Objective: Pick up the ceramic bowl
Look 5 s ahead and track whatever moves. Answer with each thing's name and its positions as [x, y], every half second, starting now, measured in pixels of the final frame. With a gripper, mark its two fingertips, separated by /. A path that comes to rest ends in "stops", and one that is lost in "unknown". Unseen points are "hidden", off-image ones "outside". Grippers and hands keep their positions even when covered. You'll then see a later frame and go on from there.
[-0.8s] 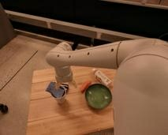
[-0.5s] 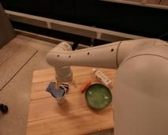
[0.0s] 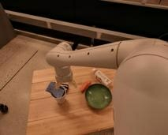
robot's right gripper: [58, 89]/[75, 87] [58, 89]/[75, 87] [59, 89]/[75, 87] [61, 83]/[78, 82] [74, 71]/[90, 70] [75, 73]/[91, 73] [75, 84]/[89, 88] [75, 87]/[88, 90] [79, 86]/[92, 91] [79, 88]/[92, 92] [78, 91]/[89, 96]

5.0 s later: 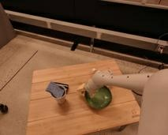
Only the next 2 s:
green ceramic bowl: [98, 96] [97, 96] [96, 93] [95, 90] [94, 87]
robot's right gripper: [78, 91]/[89, 96] [82, 90]/[85, 92] [84, 88]/[85, 88] [85, 82]/[86, 82] [86, 77]/[87, 78]

